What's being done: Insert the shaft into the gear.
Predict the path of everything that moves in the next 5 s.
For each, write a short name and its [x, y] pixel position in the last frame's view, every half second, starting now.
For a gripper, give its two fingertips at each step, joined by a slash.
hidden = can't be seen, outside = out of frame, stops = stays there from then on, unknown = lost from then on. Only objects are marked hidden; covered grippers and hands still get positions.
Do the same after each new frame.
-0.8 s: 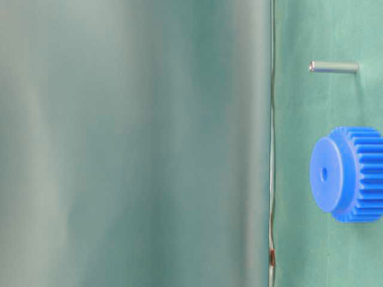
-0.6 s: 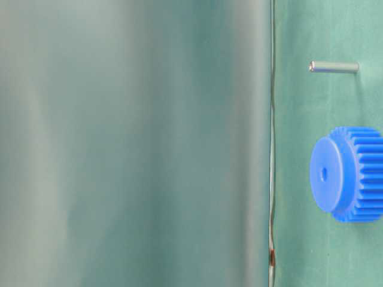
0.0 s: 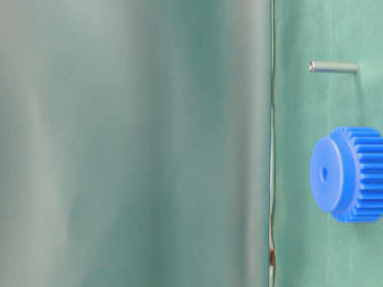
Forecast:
silver metal shaft: [334, 67] [334, 67] [334, 67] [334, 67] [334, 67] [308, 67] [283, 78] [276, 131] [286, 173] [313, 172] [331, 174]
black robot gripper: outside [215, 45]/[200, 53] [280, 58]/[259, 62] [323, 67]/[302, 69] [316, 68]/[309, 69] [288, 67]/[282, 69] [262, 78]/[257, 80] [255, 130]/[251, 132] [264, 172]/[260, 174] [292, 172]/[288, 173] [310, 174]/[305, 176]

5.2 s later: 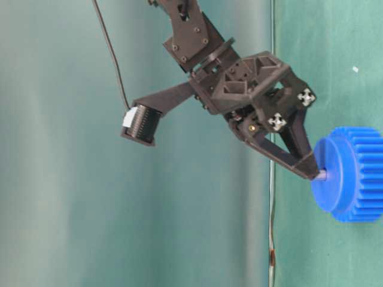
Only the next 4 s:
black robot gripper: [316, 176]/[312, 178] [319, 178]/[312, 178] [323, 181]/[312, 179] [300, 184]/[285, 178] [214, 124]/[203, 124] [166, 53]/[158, 63] [159, 7]/[151, 25] stops

